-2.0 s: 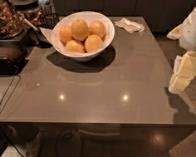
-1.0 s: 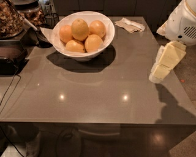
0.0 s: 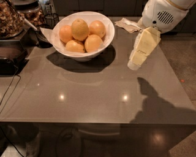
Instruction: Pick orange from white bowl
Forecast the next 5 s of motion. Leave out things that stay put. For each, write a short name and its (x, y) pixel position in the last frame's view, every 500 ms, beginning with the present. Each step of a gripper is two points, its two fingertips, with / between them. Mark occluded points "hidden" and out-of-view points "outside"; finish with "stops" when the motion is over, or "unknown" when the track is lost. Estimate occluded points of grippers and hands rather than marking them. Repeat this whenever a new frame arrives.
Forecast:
robot gripper with yellow fingers: (132, 68)/(138, 25) (122, 59)/(129, 20) (111, 52)/(118, 17) (101, 47)/(109, 14) (93, 39)/(100, 10) (86, 33)/(94, 7) (85, 32)/(93, 7) (80, 32)/(88, 8) (77, 32)/(85, 9) stops

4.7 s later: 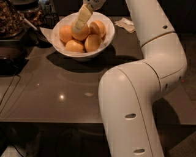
yellowish orange: (80, 30) (80, 30) (80, 30) (80, 30) (80, 30) (80, 30) (80, 30) (79, 29) (79, 28) (77, 25) (76, 21)
robot gripper with yellow fingers: (76, 31)/(84, 9) (75, 32)/(84, 10) (75, 32)/(83, 11) (76, 34)/(83, 13) (76, 37)/(84, 15) (77, 39)/(85, 18) (78, 40)/(83, 22) (78, 39)/(82, 24) (77, 37)/(81, 23) (75, 35)/(80, 20) (74, 32)/(78, 17)

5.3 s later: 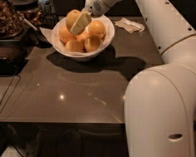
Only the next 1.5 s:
yellowish orange: (75, 22) (76, 28) (76, 30) (78, 32)
robot gripper with yellow fingers: (73, 33)/(77, 18) (73, 39)/(78, 23) (72, 41)/(78, 24) (73, 45)/(80, 26)

